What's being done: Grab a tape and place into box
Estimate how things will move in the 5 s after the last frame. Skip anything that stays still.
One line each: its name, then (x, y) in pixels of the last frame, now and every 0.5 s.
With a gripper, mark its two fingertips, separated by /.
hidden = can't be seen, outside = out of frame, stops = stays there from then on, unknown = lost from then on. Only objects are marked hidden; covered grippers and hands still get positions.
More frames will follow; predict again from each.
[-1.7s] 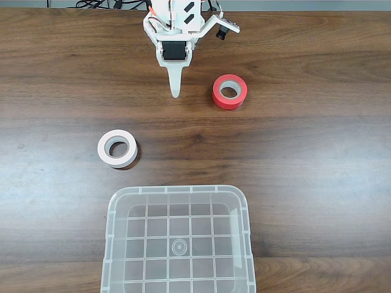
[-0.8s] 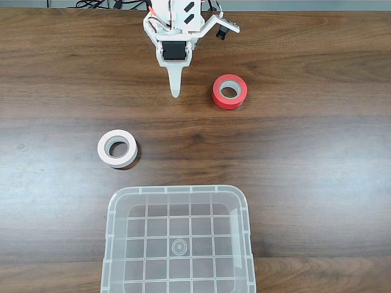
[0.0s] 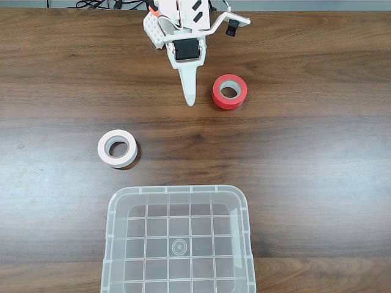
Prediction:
red tape roll: (230, 92) (230, 92) (230, 92) (230, 92) (230, 92) (230, 92) (230, 92) (229, 92) (224, 92) (221, 90) (218, 101)
gripper: (191, 108)/(191, 108) (222, 95)/(222, 95) (224, 82)/(224, 82) (221, 78)/(221, 78) (233, 77)/(233, 77) (233, 96)/(234, 96) (233, 97)/(246, 109) (230, 98)/(244, 110) (226, 101)/(235, 109) (226, 101)/(229, 103) (235, 96)/(239, 99)

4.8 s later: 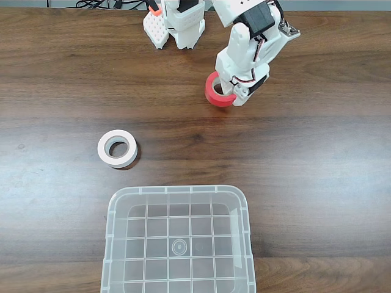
red tape roll: (222, 89) (212, 120) (202, 152) (191, 183) (180, 223) (170, 269) (170, 271) (169, 273) stops
gripper: (230, 99)/(233, 102) (242, 84)/(246, 86) (222, 104)/(226, 106) (199, 198)/(201, 202) (192, 242)/(194, 246) (171, 240)/(177, 256) (170, 230)/(178, 252) (172, 202)/(175, 218) (198, 119)/(198, 119) (188, 54)/(188, 54) (185, 84)/(185, 84)

